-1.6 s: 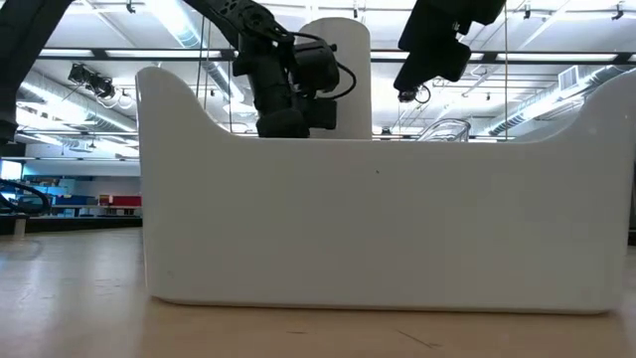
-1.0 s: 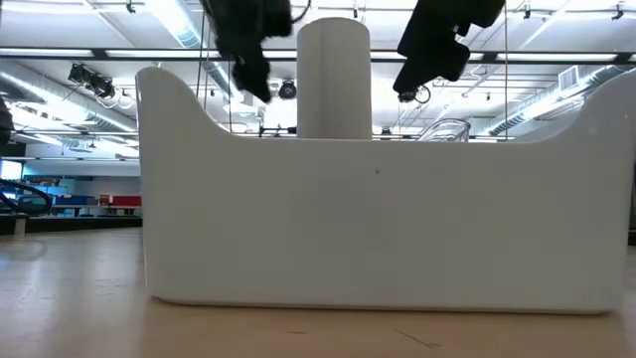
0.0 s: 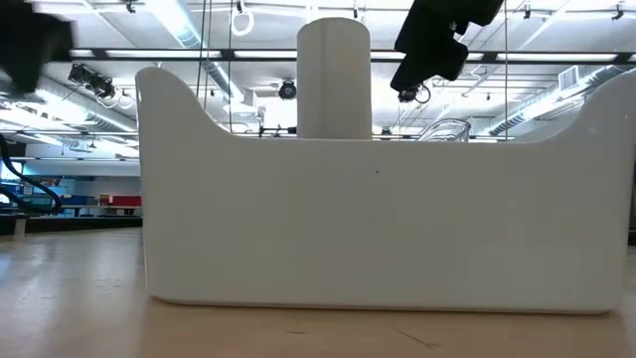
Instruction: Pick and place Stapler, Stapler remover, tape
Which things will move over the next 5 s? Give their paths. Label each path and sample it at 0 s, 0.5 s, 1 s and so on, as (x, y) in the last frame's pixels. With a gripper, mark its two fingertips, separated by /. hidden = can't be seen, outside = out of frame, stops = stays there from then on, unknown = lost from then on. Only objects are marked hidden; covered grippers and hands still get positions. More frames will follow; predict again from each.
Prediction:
small lavender stapler: hidden hidden hidden hidden hidden hidden (322, 6) (349, 87) hidden hidden hidden
robot's left gripper: (38, 85)/(8, 4) outside outside outside outside outside (312, 20)/outside (336, 108)/(347, 90) (333, 121)/(361, 74) (346, 88)/(344, 51) (368, 34)/outside
robot's right gripper: (402, 53)/(399, 89) (401, 52)/(397, 88) (410, 41)/(406, 82) (419, 34)/(412, 76) (420, 35)/(413, 77) (432, 49)/(423, 87) (436, 55)/(430, 92) (430, 48)/(424, 88) (429, 48)/(424, 87) (398, 15)/(388, 59) outside

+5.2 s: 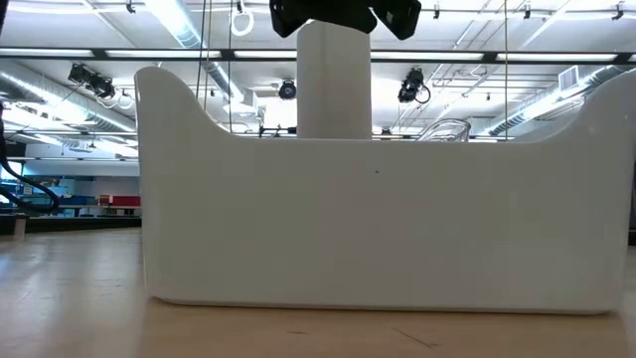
robot's left gripper: (374, 27)/outside outside outside (213, 47)/(206, 15) (185, 84)/(180, 58) (169, 96)/(160, 71) (166, 102)/(157, 77) (163, 98)/(150, 72) (163, 98)/(150, 72) (162, 99)/(149, 74) (153, 77)/(123, 59)
robot's right gripper: outside outside/(361, 2) outside/(451, 24) (493, 73)/(482, 102) (509, 73)/(495, 102) (512, 40)/(495, 72) (512, 43)/(495, 75) (512, 46)/(495, 78) (513, 83)/(494, 91) stops

